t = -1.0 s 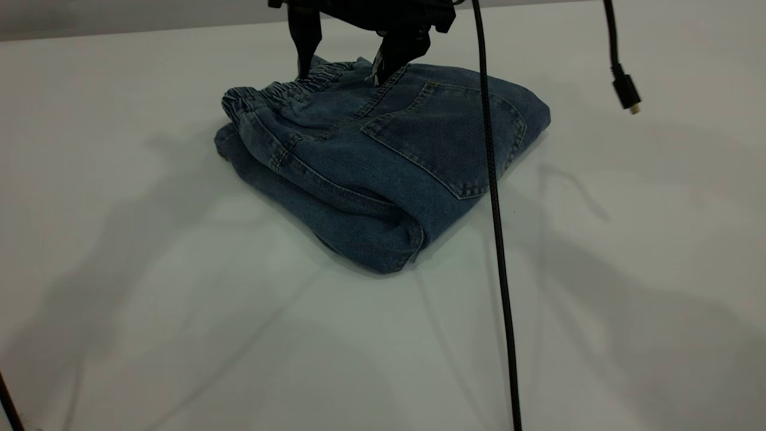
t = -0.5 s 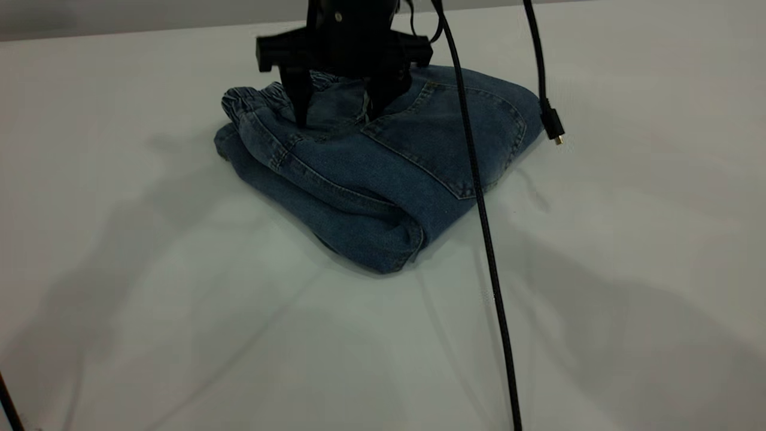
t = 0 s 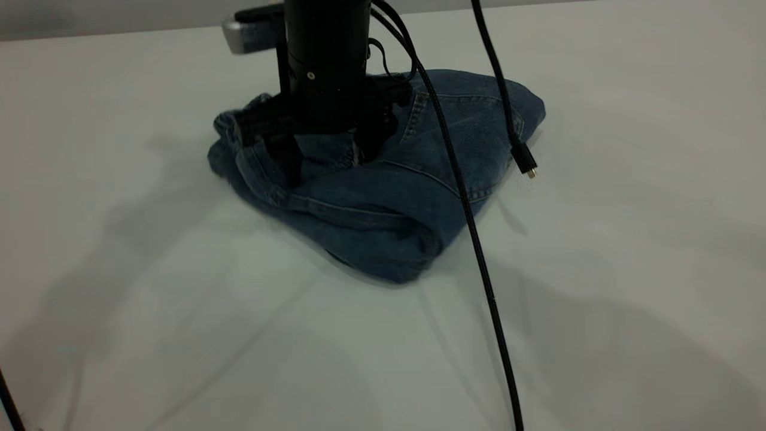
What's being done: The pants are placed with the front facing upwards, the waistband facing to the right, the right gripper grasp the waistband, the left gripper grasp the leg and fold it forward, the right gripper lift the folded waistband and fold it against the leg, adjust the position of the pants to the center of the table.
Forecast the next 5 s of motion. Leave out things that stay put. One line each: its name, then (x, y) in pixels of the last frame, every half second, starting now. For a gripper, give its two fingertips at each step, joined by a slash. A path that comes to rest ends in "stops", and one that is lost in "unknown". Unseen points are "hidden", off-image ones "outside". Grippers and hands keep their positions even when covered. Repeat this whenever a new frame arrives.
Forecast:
folded blue denim pants: (379, 164) (394, 177) (399, 190) stops
black robot gripper: (294, 184)/(361, 164) (334, 212)/(393, 186) (352, 237)/(405, 207) (345, 166)/(400, 137) outside outside outside outside outside outside outside

